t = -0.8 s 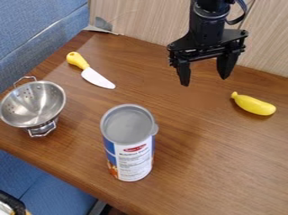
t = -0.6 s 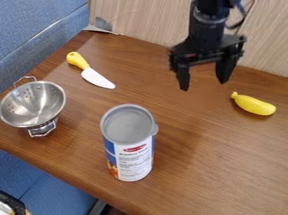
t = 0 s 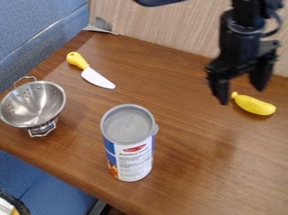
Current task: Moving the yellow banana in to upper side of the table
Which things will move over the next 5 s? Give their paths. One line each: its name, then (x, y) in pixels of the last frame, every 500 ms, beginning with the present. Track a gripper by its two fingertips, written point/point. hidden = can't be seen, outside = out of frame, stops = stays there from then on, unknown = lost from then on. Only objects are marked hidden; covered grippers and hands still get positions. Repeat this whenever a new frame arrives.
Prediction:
yellow toy banana: (253, 105) (254, 105) (256, 105) (257, 106) (259, 106) (260, 82) (220, 51) (166, 38) (140, 48) (138, 53) (137, 57)
black robot gripper: (224, 105)/(260, 91) (246, 112)/(274, 92) (248, 113)/(271, 96) (250, 115)/(269, 100) (252, 116)/(266, 104) (251, 92)/(266, 82) (211, 61)/(225, 51) (159, 47)/(170, 38) (135, 57)/(144, 48) (133, 62)/(145, 52) (130, 67)/(145, 55)

